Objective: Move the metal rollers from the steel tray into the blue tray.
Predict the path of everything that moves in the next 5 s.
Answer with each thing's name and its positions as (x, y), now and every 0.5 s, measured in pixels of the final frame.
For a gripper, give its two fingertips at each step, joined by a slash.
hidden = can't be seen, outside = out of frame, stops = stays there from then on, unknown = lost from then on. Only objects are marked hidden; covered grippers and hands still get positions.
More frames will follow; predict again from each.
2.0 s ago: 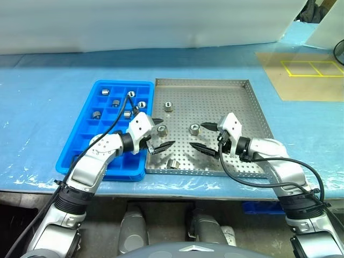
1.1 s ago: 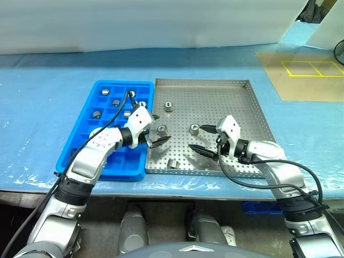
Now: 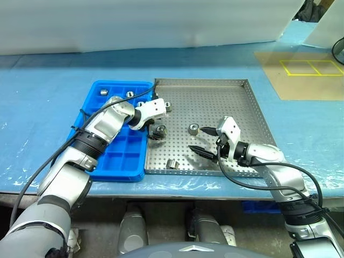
metal roller: (161, 131) (157, 128) (166, 125) (143, 89) (99, 108) (91, 131) hidden hidden (82, 144) (78, 146) (73, 150)
metal roller: (167, 107) hidden (166, 107) (166, 107) (174, 106) (181, 106) (181, 106) (177, 106) (169, 106) (164, 106) (160, 108)
metal roller: (173, 164) (170, 164) (172, 164) (172, 165) (177, 165) (182, 166) (183, 166) (179, 165) (174, 164) (170, 165) (167, 166)
metal roller: (193, 129) (191, 129) (193, 129) (192, 129) (200, 131) hidden hidden (202, 131) (195, 129) (190, 128) (186, 128)
metal roller: (227, 120) (224, 120) (226, 120) (227, 120) (234, 124) (242, 126) (243, 126) (237, 124) (229, 121) (223, 119) (218, 118)
left gripper: (159, 121)/(164, 136) (156, 124)/(159, 131) (164, 122)/(168, 130) (139, 88)/(148, 91) (95, 106)/(104, 107) (87, 128)/(96, 128) (89, 123)/(117, 123) (124, 95)/(150, 100) (151, 94)/(170, 102) (159, 97)/(176, 106) (155, 103)/(169, 113)
right gripper: (199, 128)/(188, 146) (199, 128)/(188, 145) (199, 128)/(188, 145) (192, 127)/(182, 145) (181, 126)/(174, 146) (175, 127)/(169, 146) (177, 126)/(170, 146) (185, 125)/(177, 143) (199, 128)/(187, 145) (210, 134)/(195, 150) (214, 137)/(198, 151)

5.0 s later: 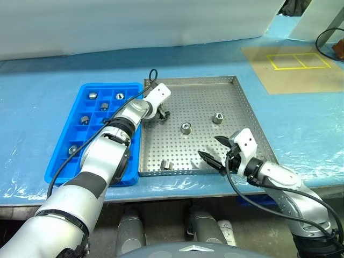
metal roller: (73, 150) (73, 150) (74, 150) (76, 149) (80, 146) (83, 144) hidden (89, 140) (89, 140) (88, 140) hidden
metal roller: (160, 108) (160, 107) (163, 98) (146, 97) (132, 99) hidden hidden hidden hidden hidden hidden
metal roller: (167, 166) (167, 166) (168, 167) (169, 167) (173, 167) (174, 166) (176, 166) (178, 166) (178, 166) (177, 165) (173, 165)
metal roller: (186, 128) (186, 128) (187, 129) (189, 129) (193, 130) (195, 130) (198, 131) (200, 131) (200, 131) (199, 131) (194, 129)
metal roller: (218, 118) (218, 118) (219, 119) (219, 119) hidden hidden (232, 123) (235, 124) (235, 124) (234, 123) (228, 121)
left gripper: (155, 103)/(169, 113) (156, 103)/(166, 106) (161, 95)/(171, 98) (142, 94)/(153, 95) (122, 100)/(132, 101) (108, 110)/(118, 111) (99, 117)/(110, 118) (105, 118)/(116, 118) (101, 116)/(125, 118) (128, 91)/(153, 94) (148, 106)/(165, 117)
right gripper: (214, 137)/(198, 151) (218, 137)/(200, 150) (215, 131)/(198, 146) (201, 127)/(188, 144) (191, 125)/(181, 143) (188, 127)/(179, 145) (183, 128)/(175, 148) (181, 127)/(174, 147) (182, 128)/(174, 147) (192, 124)/(182, 142) (201, 127)/(190, 144)

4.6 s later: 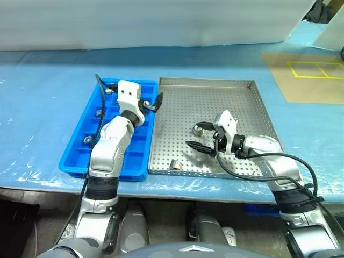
metal roller: (88, 140) hidden hidden hidden (74, 149) (74, 149) (74, 149) (75, 149) (78, 147) (85, 141) (101, 133)
metal roller: hidden hidden hidden hidden (98, 132) (98, 132) (98, 132) (99, 132) hidden hidden (123, 122)
metal roller: (176, 165) (172, 165) (168, 165) (166, 165) (166, 164) (167, 164) (169, 162) (171, 148) (161, 124) (130, 120) (109, 140)
metal roller: (198, 130) (193, 129) (188, 128) (185, 128) (185, 128) (185, 128) (185, 128) (185, 128) (189, 128) (196, 130) hidden
metal roller: (233, 123) (226, 121) (220, 119) (217, 118) (217, 118) (217, 118) (217, 118) (217, 118) (221, 119) (230, 121) (247, 128)
left gripper: (137, 89)/(162, 92) (150, 111)/(165, 123) (164, 133)/(168, 153) (167, 145)/(168, 168) (171, 146)/(169, 168) (172, 149)/(170, 168) (171, 157)/(170, 168) (172, 145)/(172, 156) (160, 120)/(165, 129) (126, 117)/(136, 122) (104, 138)/(116, 140)
right gripper: (195, 124)/(185, 142) (203, 128)/(192, 145) (210, 131)/(198, 148) (213, 133)/(200, 150) (213, 134)/(200, 150) (213, 132)/(199, 148) (212, 127)/(198, 145) (207, 132)/(196, 151) (193, 131)/(186, 153) (177, 130)/(173, 152) (167, 132)/(166, 154)

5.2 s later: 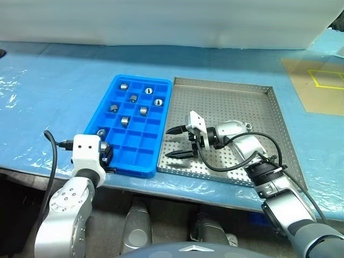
metal roller: (101, 133) (103, 131) (89, 140) (76, 147) (76, 147) (77, 146) (81, 144) (91, 138) (100, 133) (103, 132) hidden
metal roller: (125, 121) (126, 121) (113, 126) (101, 131) (101, 130) (101, 130) (102, 130) hidden (123, 122) (126, 121) (127, 120)
metal roller: (104, 147) (112, 156) (101, 161) (90, 167) hidden hidden hidden hidden hidden hidden hidden
metal roller: hidden hidden hidden (188, 128) (186, 128) (184, 127) (174, 121) (151, 114) (137, 125) (132, 133) (132, 138)
metal roller: (247, 128) (249, 128) (234, 123) (220, 118) (220, 118) (220, 119) (224, 120) (235, 123) (244, 127) (247, 129) (248, 129)
left gripper: (99, 145)/(111, 147) (97, 134)/(121, 137) (137, 119)/(156, 127) (172, 108)/(187, 119) (165, 113)/(179, 127) (159, 119)/(171, 134) (149, 125)/(162, 140) (134, 133)/(151, 147) (125, 142)/(144, 155) (122, 141)/(142, 152) (127, 130)/(148, 141)
right gripper: (166, 133)/(165, 155) (168, 132)/(167, 154) (190, 129)/(183, 149) (210, 126)/(197, 144) (199, 125)/(190, 138) (189, 124)/(182, 133) (173, 117)/(167, 124) (149, 109)/(143, 118) (135, 120)/(130, 131) (131, 124)/(126, 138) (139, 114)/(130, 133)

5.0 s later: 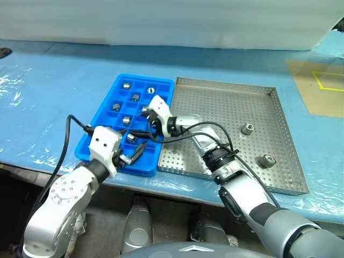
metal roller: hidden (90, 138) (81, 143) (78, 144) (81, 143) (91, 137) (99, 133) (101, 132) (85, 141) (77, 146) (75, 148)
metal roller: (127, 120) (113, 125) (105, 128) (102, 129) (105, 128) (115, 124) (123, 122) (124, 121) (109, 127) (101, 130) (99, 131)
metal roller: (248, 129) hidden (223, 118) (222, 117) (191, 104) (162, 112) (149, 122) (152, 125) (137, 128) (130, 129) (128, 130)
metal roller: (268, 161) hidden (242, 146) (241, 145) hidden hidden (263, 158) (266, 159) (248, 149) (240, 145) (227, 132)
left gripper: (127, 130)/(148, 141) (155, 118)/(171, 131) (169, 118)/(183, 132) (170, 119)/(183, 134) (155, 119)/(171, 132) (140, 127)/(157, 138) (133, 130)/(152, 141) (140, 124)/(158, 136) (161, 120)/(175, 134) (172, 120)/(184, 136) (169, 120)/(182, 136)
right gripper: (139, 114)/(130, 133) (197, 97)/(181, 105) (220, 104)/(204, 112) (223, 110)/(213, 118) (193, 100)/(183, 106) (162, 108)/(155, 116) (148, 113)/(141, 127) (168, 106)/(159, 121) (216, 118)/(200, 128) (238, 133)/(225, 140) (228, 127)/(218, 133)

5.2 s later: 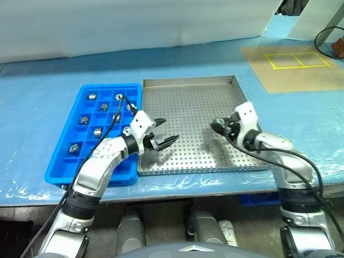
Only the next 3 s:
metal roller: (74, 148) (86, 141) (105, 131) (116, 126) (104, 132) (88, 141) (75, 147)
metal roller: (98, 132) (110, 127) (128, 120) (139, 117) (127, 121) (111, 127) (99, 131)
metal roller: hidden hidden (135, 135) (144, 132) hidden hidden hidden
metal roller: (127, 131) (139, 127) (155, 125) hidden hidden hidden (128, 130)
metal roller: (219, 123) (173, 117) (147, 138) (155, 151) (145, 159) (132, 161) (123, 163)
left gripper: (166, 120)/(179, 136) (142, 130)/(159, 142) (125, 146)/(146, 156) (127, 149)/(148, 160) (139, 135)/(158, 148) (152, 122)/(169, 136) (161, 111)/(176, 126)
right gripper: (220, 119)/(210, 125) (173, 113)/(166, 121) (146, 132)/(142, 144) (146, 140)/(149, 156) (169, 129)/(165, 146) (198, 120)/(186, 133) (220, 112)/(202, 122)

